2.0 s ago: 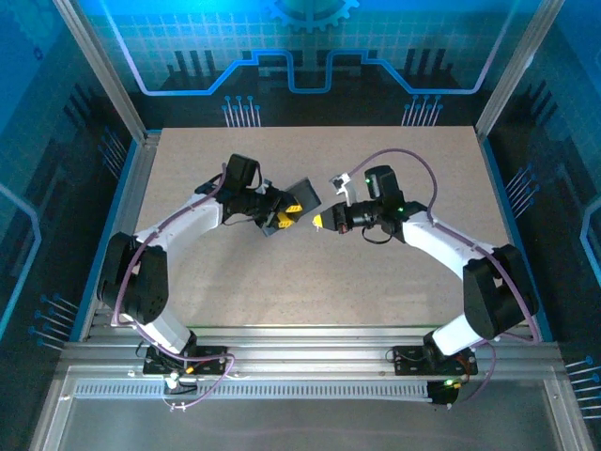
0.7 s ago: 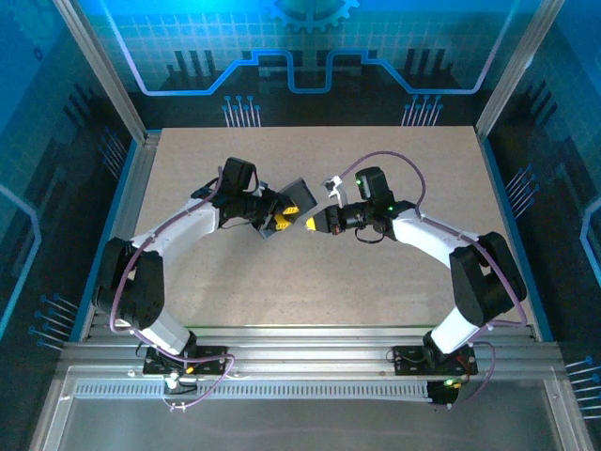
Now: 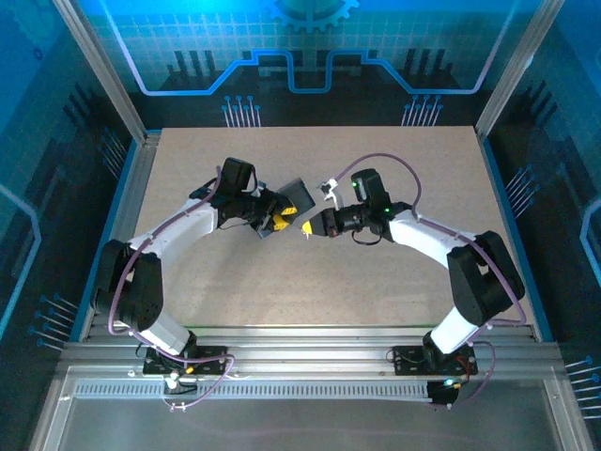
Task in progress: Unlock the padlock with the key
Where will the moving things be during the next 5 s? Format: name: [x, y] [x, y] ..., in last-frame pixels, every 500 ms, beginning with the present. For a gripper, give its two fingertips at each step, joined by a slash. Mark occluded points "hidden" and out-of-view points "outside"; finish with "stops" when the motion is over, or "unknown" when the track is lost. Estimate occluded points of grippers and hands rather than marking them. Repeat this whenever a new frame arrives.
robot's right gripper: [305, 228]/[305, 228] [304, 227]/[304, 227] [303, 225]/[303, 225] [304, 229]/[304, 229] [307, 225]/[307, 225] [307, 223]/[307, 223] [305, 224]/[305, 224] [304, 221]/[304, 221] [303, 221]/[303, 221] [301, 220]/[301, 220] [294, 217]/[294, 217]

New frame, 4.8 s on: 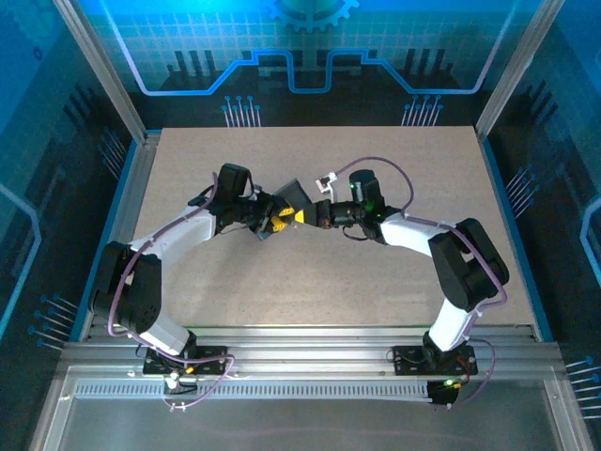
dark tin box with painted lid: [279, 210] [276, 212] [272, 215] [269, 219] [270, 219] [270, 218] [271, 219] [274, 223] stops
robot's left gripper: [289, 221]/[292, 213] [286, 223]/[290, 215] [282, 225]/[287, 217] [281, 230]/[285, 222] [281, 229]/[286, 221] [281, 229]/[286, 221] [281, 227]/[286, 219] [283, 222]/[284, 220] [281, 225]/[288, 215] [270, 219]/[276, 208] [247, 211]/[254, 203]
robot's right gripper: [296, 217]/[296, 217] [298, 215]/[301, 216] [309, 237]/[313, 229] [298, 229]/[301, 219] [293, 233]/[296, 224] [290, 232]/[291, 225] [290, 227]/[291, 226] [287, 227]/[287, 227] [296, 226]/[296, 226] [308, 232]/[314, 231] [297, 209]/[307, 202]

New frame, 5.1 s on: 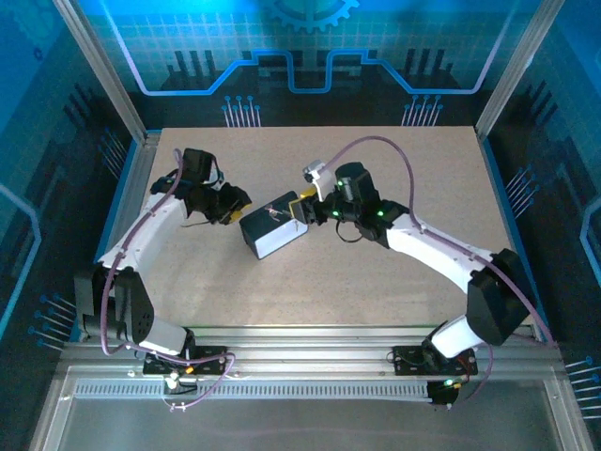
dark tin box with painted lid: [274, 225] [273, 224] [274, 222] [284, 215] [293, 210] [302, 206] stops
small black padlock: [281, 216] [280, 215] [281, 213] [290, 209] [298, 204] [307, 197] [310, 191] [328, 192] [363, 222] [372, 226] [372, 226]
small silver keys on a ring: [295, 222] [294, 221] [293, 221] hidden hidden hidden hidden hidden [360, 229] [362, 235] [362, 235]
robot's left gripper: [242, 213]/[249, 205] [229, 215]/[238, 210] [230, 216]/[239, 211] [237, 209]/[246, 204] [266, 199]/[275, 197] [288, 211]/[296, 210] [289, 208]/[296, 207] [289, 212]/[299, 210] [278, 196]/[289, 193] [258, 198]/[269, 193] [252, 204]/[264, 199]
robot's right gripper: [292, 205]/[302, 197] [286, 218]/[293, 210] [289, 214]/[291, 212] [294, 211]/[296, 210] [301, 209]/[303, 209] [315, 200]/[317, 201] [313, 191]/[316, 192] [331, 183]/[333, 184] [362, 221]/[365, 222] [354, 218]/[382, 222] [307, 204]/[337, 202]

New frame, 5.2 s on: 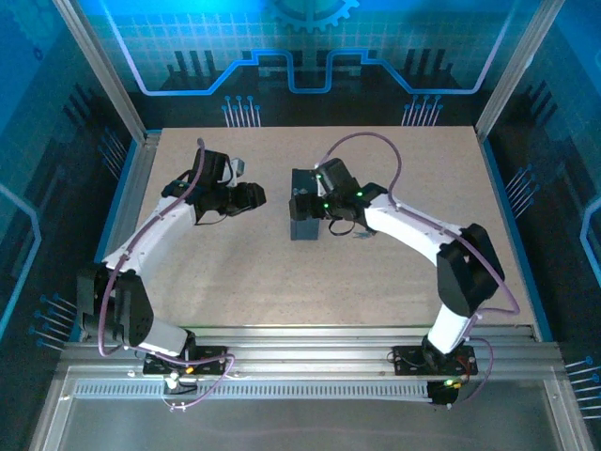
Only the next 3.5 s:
dark tin box with painted lid: [305, 204] [305, 204] [295, 204] [287, 210] [279, 212] stops
robot's left gripper: [252, 204]/[263, 199] [250, 206]/[262, 202] [249, 208]/[261, 204] [248, 208]/[259, 204] [243, 209]/[255, 204] [215, 211]/[246, 203] [188, 223]/[221, 221] [197, 215]/[228, 215]
robot's right gripper: [296, 209]/[327, 206] [288, 207]/[317, 203] [291, 201]/[310, 206] [290, 221]/[312, 229] [277, 221]/[298, 228] [340, 209]/[366, 209] [397, 214]/[429, 213] [386, 216]/[417, 211]

